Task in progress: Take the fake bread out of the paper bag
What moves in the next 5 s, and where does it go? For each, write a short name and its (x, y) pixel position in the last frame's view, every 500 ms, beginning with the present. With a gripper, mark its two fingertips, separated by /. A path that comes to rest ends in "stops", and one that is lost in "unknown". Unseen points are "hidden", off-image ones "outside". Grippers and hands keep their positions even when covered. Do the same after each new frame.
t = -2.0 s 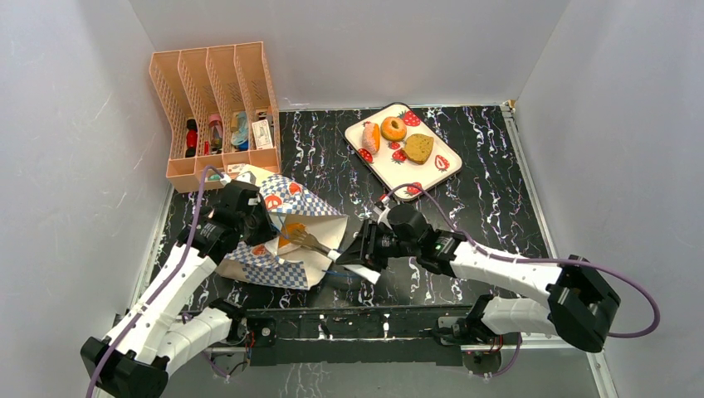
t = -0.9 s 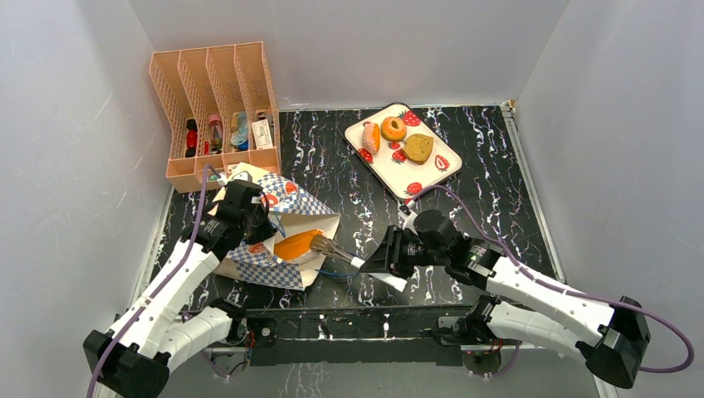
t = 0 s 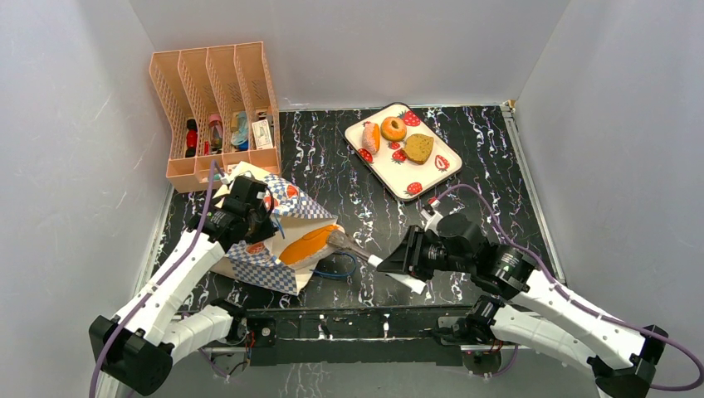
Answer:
white-handled metal tongs: (376, 262) (383, 258) (393, 253) (416, 249) (438, 237) (434, 214) (407, 190) (408, 156) (429, 150) (430, 176) (429, 196)
long orange bread loaf: (309, 244) (317, 239) (327, 229) (349, 217) (374, 195) (380, 165) (370, 143) (384, 117) (404, 113) (404, 141) (411, 151)
robot's right gripper: (379, 269)/(384, 272) (385, 263)/(390, 266) (396, 261)/(401, 264) (410, 261)/(415, 264) (429, 257)/(433, 260) (441, 239)/(445, 243) (419, 210)/(423, 215) (391, 185)/(397, 190) (422, 145)/(425, 152) (427, 172)/(428, 179) (426, 194)/(428, 200)

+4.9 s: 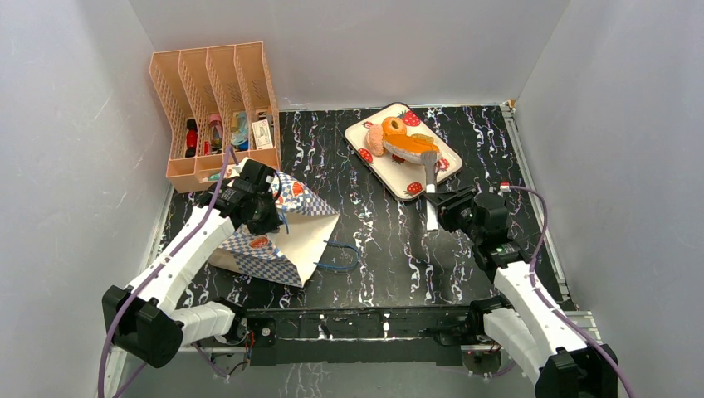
checkered paper bag: (274, 227) (274, 227) (274, 226) (274, 225) (274, 225) (275, 223) (277, 223) (280, 221) (285, 221) (292, 229) (293, 231)
white-handled metal tongs: (431, 190) (424, 212) (424, 216) (424, 215) (425, 218) (427, 225) (422, 228) (404, 242) (372, 256) (345, 251) (336, 249)
robot's left gripper: (276, 231)/(276, 231) (277, 231)/(277, 231) (277, 229)/(277, 229) (276, 229)/(276, 229) (276, 228)/(276, 228) (276, 226)/(276, 226) (284, 229)/(284, 229) (288, 225)/(288, 225) (291, 226)/(291, 226) (289, 234)/(289, 234) (290, 236)/(290, 236)
robot's right gripper: (426, 196)/(428, 202) (422, 218)/(424, 224) (420, 221)/(423, 227) (421, 219)/(425, 227) (424, 226)/(428, 234) (425, 230)/(430, 237) (419, 235)/(423, 240) (400, 253)/(405, 255) (361, 269)/(365, 270) (341, 259)/(347, 261) (336, 256)/(341, 261)

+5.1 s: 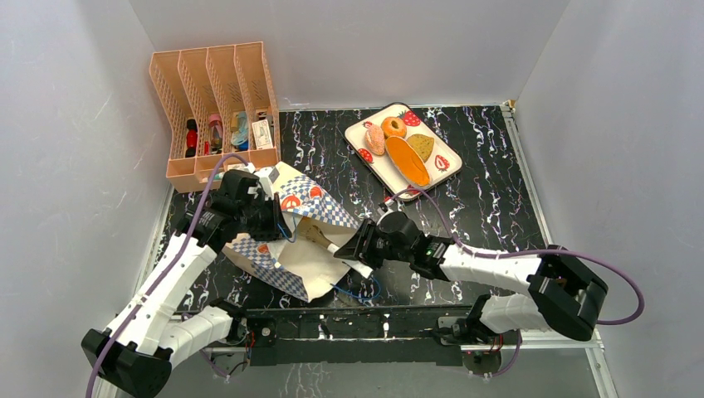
checkered paper bag: (293, 231) (293, 231) (288, 229) (283, 227) (284, 232) (278, 226) (273, 223) (289, 230) (306, 241) (315, 249) (311, 237)
white-handled metal tongs: (334, 250) (329, 247) (322, 245) (314, 243) (321, 240) (342, 254) (394, 254) (398, 218) (399, 186) (419, 180) (439, 175)
orange ring bagel: hidden hidden hidden hidden hidden (304, 230) (354, 215) (372, 177) (386, 147) (411, 145) (436, 139)
robot's left gripper: (290, 235)/(290, 235) (291, 236)/(291, 236) (291, 238)/(291, 238) (286, 238)/(286, 238) (277, 236)/(277, 236) (276, 226)/(276, 226) (274, 223)/(274, 223) (275, 225)/(275, 225) (290, 232)/(290, 232) (286, 242)/(286, 242) (284, 237)/(284, 237)
robot's right gripper: (335, 256)/(341, 260) (330, 254)/(336, 260) (320, 249)/(326, 255) (313, 249)/(314, 251) (324, 248)/(327, 250) (352, 267)/(355, 268) (389, 267)/(393, 268) (403, 246)/(407, 247) (391, 198)/(395, 201) (408, 185)/(411, 188) (433, 182)/(435, 185)

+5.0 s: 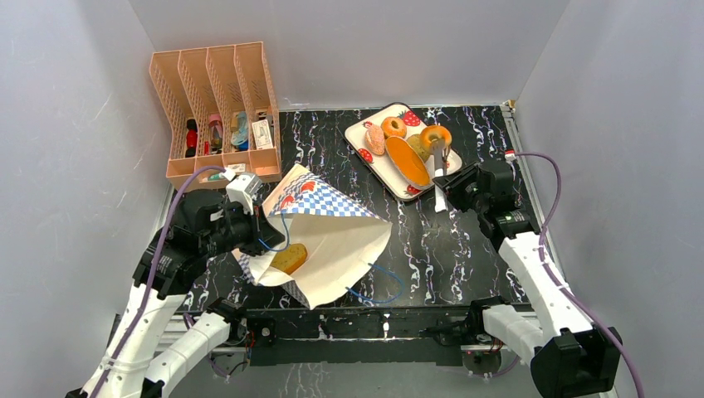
checkered paper bag: (311, 237) (311, 235) (311, 234) (311, 233) (312, 231) (312, 230) (313, 229) (314, 227) (316, 221) (319, 216) (321, 210)
white-handled metal tongs: (439, 175) (436, 181) (436, 185) (437, 189) (438, 190) (439, 193) (440, 195) (437, 198) (427, 205) (417, 212) (407, 219)
orange ring bagel: (436, 139) (435, 151) (436, 155) (437, 158) stops
robot's left gripper: (284, 236)/(284, 236) (282, 238)/(282, 238) (282, 238)/(282, 238) (283, 239)/(283, 239) (285, 237)/(285, 237) (288, 235)/(288, 235) (289, 232)/(289, 232) (290, 232)/(290, 232) (294, 227)/(294, 227) (301, 215)/(301, 215) (312, 211)/(312, 211)
robot's right gripper: (436, 181)/(438, 185) (433, 187)/(435, 191) (433, 189)/(436, 194) (434, 195)/(438, 202) (435, 196)/(439, 203) (435, 199)/(440, 207) (437, 199)/(442, 207) (439, 201)/(443, 209) (442, 195)/(446, 202) (425, 173)/(429, 178) (402, 205)/(407, 207)

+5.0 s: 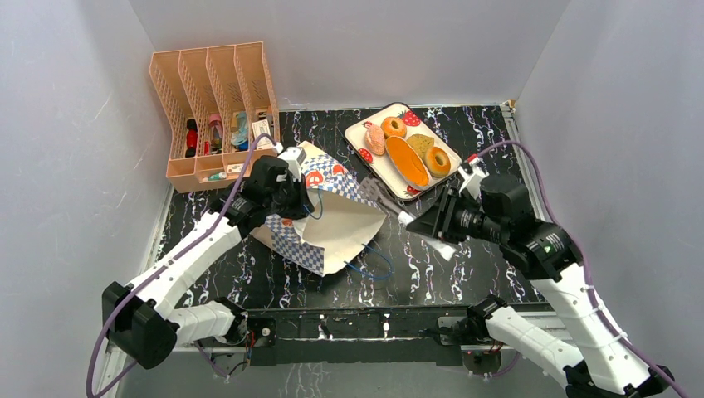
checkered paper bag: (321, 210) (326, 210) (328, 213) (327, 215) (324, 211) (322, 205) (319, 203) (315, 204) (307, 213) (297, 215) (286, 218)
white-handled metal tongs: (407, 219) (395, 241) (368, 261) (343, 266) (336, 262) (323, 262) (318, 259) (322, 253) (330, 251) (343, 257) (358, 263)
robot's left gripper: (313, 208)/(313, 208) (320, 203)/(320, 203) (321, 206)/(321, 206) (320, 210)/(320, 210) (318, 213)/(318, 213) (317, 213)/(317, 213) (316, 214)/(316, 214) (309, 210)/(309, 210) (302, 210)/(302, 210) (292, 213)/(292, 213) (285, 220)/(285, 220)
robot's right gripper: (408, 227)/(413, 228) (404, 262)/(408, 263) (359, 277)/(364, 277) (344, 272)/(349, 275) (334, 268)/(340, 272) (315, 267)/(321, 271) (312, 267)/(314, 268) (320, 260)/(322, 261) (331, 263)/(333, 264) (348, 269)/(350, 270) (366, 275)/(368, 275)

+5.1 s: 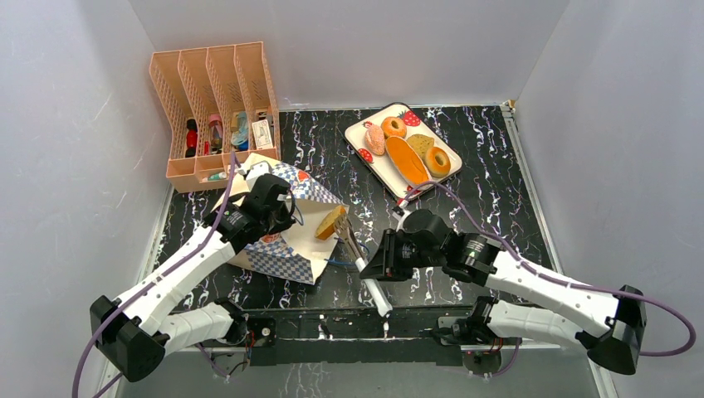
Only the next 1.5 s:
checkered paper bag: (284, 219) (270, 225) (264, 228) (262, 230)
white-handled metal tongs: (362, 265) (376, 250) (386, 238) (380, 225)
brown bread slice: (331, 222) (340, 197) (353, 180) (355, 170)
robot's left gripper: (286, 219)/(286, 219) (277, 225)/(277, 225) (274, 229)/(274, 229) (269, 232)/(269, 232)
robot's right gripper: (362, 277)/(365, 277) (377, 265)/(380, 265) (387, 252)/(389, 253) (382, 240)/(385, 241)

